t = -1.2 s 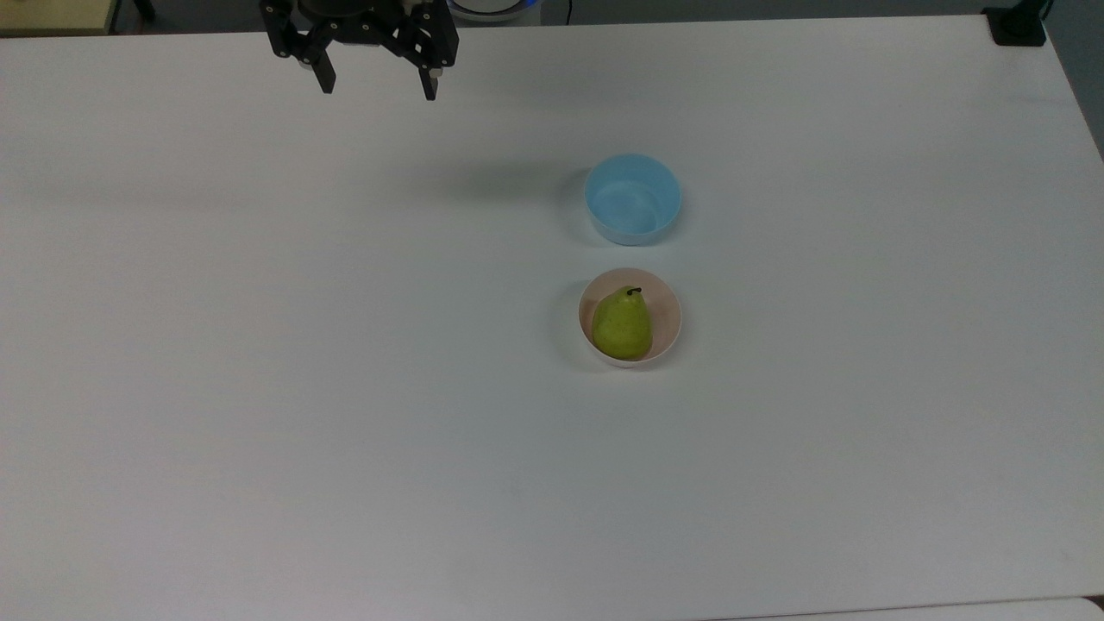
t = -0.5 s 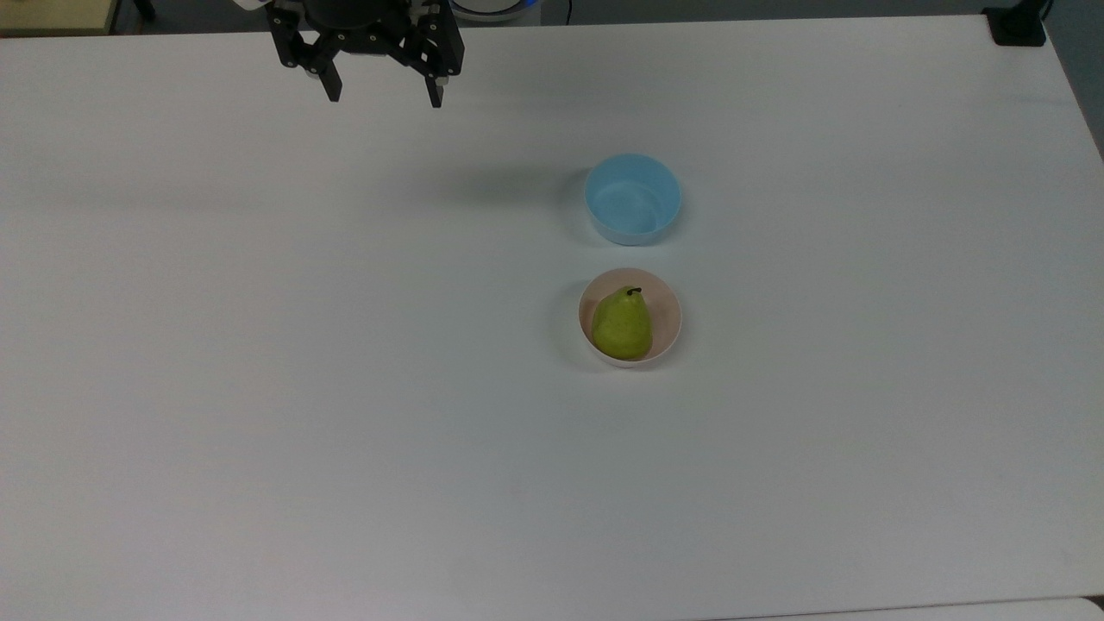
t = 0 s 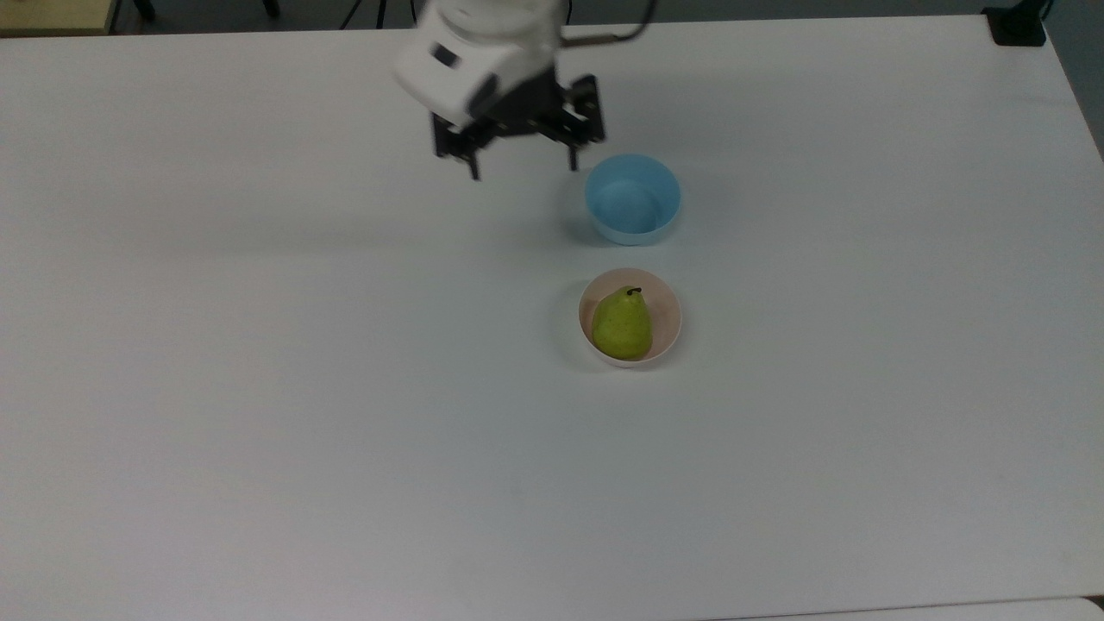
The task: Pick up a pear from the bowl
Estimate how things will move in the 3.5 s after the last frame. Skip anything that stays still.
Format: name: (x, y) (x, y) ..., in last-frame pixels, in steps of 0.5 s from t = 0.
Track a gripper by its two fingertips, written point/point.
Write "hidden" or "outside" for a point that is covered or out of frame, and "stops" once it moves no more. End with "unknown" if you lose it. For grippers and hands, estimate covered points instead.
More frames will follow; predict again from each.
green pear: (623, 324) (623, 324) (624, 324) (626, 324) (607, 313) (513, 300) (400, 312) (409, 320)
gripper: (476, 171)/(565, 163) (560, 270)/(639, 259) (600, 315)/(674, 305) (600, 322)/(650, 315) (600, 321)/(652, 315) (488, 290)/(546, 292) (373, 300)/(427, 305) (380, 309)/(442, 313)

